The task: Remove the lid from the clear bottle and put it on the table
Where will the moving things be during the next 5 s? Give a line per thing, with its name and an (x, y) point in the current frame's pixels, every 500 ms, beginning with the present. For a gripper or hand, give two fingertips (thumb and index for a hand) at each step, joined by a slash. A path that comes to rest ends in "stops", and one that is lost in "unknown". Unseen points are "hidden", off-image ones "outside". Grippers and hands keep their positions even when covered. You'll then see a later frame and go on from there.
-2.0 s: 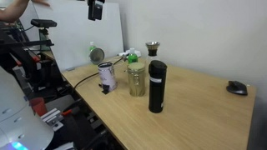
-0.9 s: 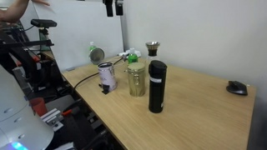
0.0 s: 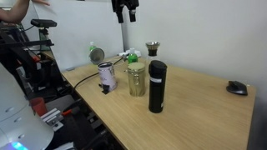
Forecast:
hand on the left: outside (12, 29)/(20, 32) (15, 27)/(25, 30) (24, 31)/(36, 34) (26, 35)/(37, 37) (28, 38)/(39, 40) (30, 39)/(40, 41) (30, 39)/(40, 42) (30, 39)/(40, 43) (30, 40)/(40, 44) (32, 42)/(42, 46)
gripper: (134, 22)/(122, 23) (138, 18)/(126, 20) (144, 25)/(132, 26) (151, 28)/(138, 30) (152, 33)/(140, 34) (153, 36)/(141, 37) (155, 39)/(143, 39) (159, 40)/(146, 40) (159, 40)/(147, 41) (157, 41)/(146, 42) (155, 43)/(147, 43)

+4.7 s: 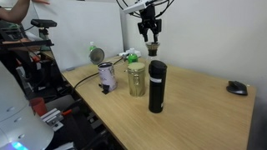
round metal lid: (153, 45) (154, 45) (155, 45) (158, 45) stops
clear glass bottle: (152, 63) (153, 63) (154, 63) (157, 64) stops
hand on the left: (31, 40)/(40, 45) (33, 42)/(43, 46) (35, 44)/(45, 48) (32, 44)/(42, 48) (30, 41)/(40, 45) (28, 40)/(38, 44) (29, 41)/(38, 45) (31, 41)/(40, 45) (32, 41)/(42, 46) (34, 42)/(45, 46) (35, 43)/(46, 46)
gripper: (156, 42)/(147, 42) (156, 43)/(148, 43) (157, 43)/(150, 43) (156, 43)/(153, 43) (157, 43)/(153, 43) (158, 42)/(157, 42) (160, 44)/(155, 43) (160, 44)/(154, 44) (156, 44)/(156, 44) stops

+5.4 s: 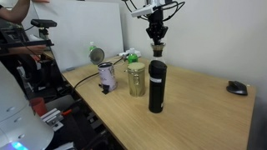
round metal lid: (158, 45) (158, 44) (159, 35) (154, 27) (146, 26) (141, 36) (137, 53) (133, 70) (132, 74) stops
hand on the right: (49, 2)/(44, 0) (49, 2)/(44, 0) (49, 2)/(44, 0) (49, 2)/(44, 0) (49, 2)/(44, 0) (49, 3)/(44, 0) (49, 4)/(44, 0) (49, 5)/(45, 0) (48, 4)/(49, 0) (45, 2)/(54, 1) (43, 1)/(59, 2)
hand on the left: (35, 44)/(46, 47) (32, 41)/(43, 45) (19, 31)/(29, 34) (6, 27)/(16, 29) outside outside outside outside outside outside outside
gripper: (159, 47)/(156, 47) (158, 46)/(158, 46) (161, 39)/(160, 39) (155, 23)/(154, 23) (145, 24)/(145, 24) (139, 34)/(139, 34) (130, 54)/(130, 54) (132, 67)/(131, 67) (130, 76)/(130, 75) (131, 74)/(131, 73) (131, 74)/(131, 73)

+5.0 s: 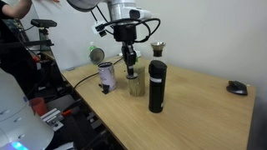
round metal lid: (132, 76) (129, 81) (126, 87) (123, 94) (122, 102) (123, 104) stops
gripper: (131, 74)/(131, 73) (128, 74)/(128, 73) (122, 84)/(122, 84) (123, 92)/(123, 91) (121, 101)/(121, 100) (122, 103)/(123, 102) (125, 102)/(125, 95) (126, 101)/(126, 90) (129, 103)/(128, 92) (130, 96)/(128, 86) (123, 78)/(122, 70)

